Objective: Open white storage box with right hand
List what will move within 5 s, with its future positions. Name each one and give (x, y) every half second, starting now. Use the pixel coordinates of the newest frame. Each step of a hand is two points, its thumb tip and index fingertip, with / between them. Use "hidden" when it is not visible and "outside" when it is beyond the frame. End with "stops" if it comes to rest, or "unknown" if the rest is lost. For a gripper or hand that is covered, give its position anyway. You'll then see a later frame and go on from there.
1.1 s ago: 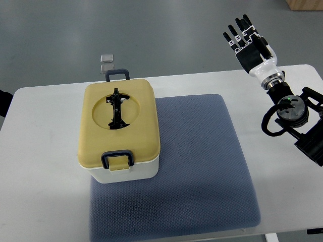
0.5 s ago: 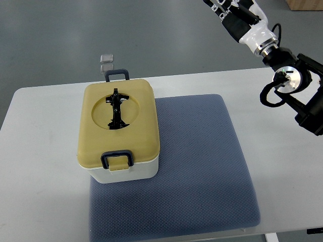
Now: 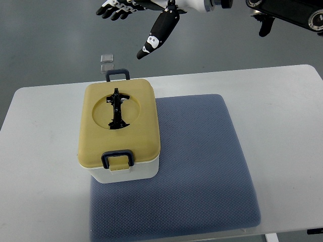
yellow box lid with black handle: (119, 123) (119, 123) (119, 123) (119, 123) (114, 114) (108, 84) (179, 86) (210, 114) (207, 142) (206, 148) (206, 148)
white and black robot hand: (138, 57)/(97, 13) (126, 92)/(75, 73) (133, 100)/(87, 84) (127, 106)/(93, 97) (116, 92)/(102, 94) (112, 53)/(96, 54) (183, 56)/(168, 56) (212, 94)/(196, 93) (210, 125)/(189, 121) (219, 133)/(178, 114) (188, 46)/(164, 1)

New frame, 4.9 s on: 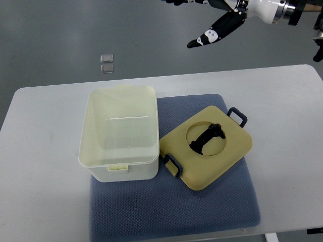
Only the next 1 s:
white and black robot hand: (188, 46)/(164, 1) outside (243, 41)/(235, 20)

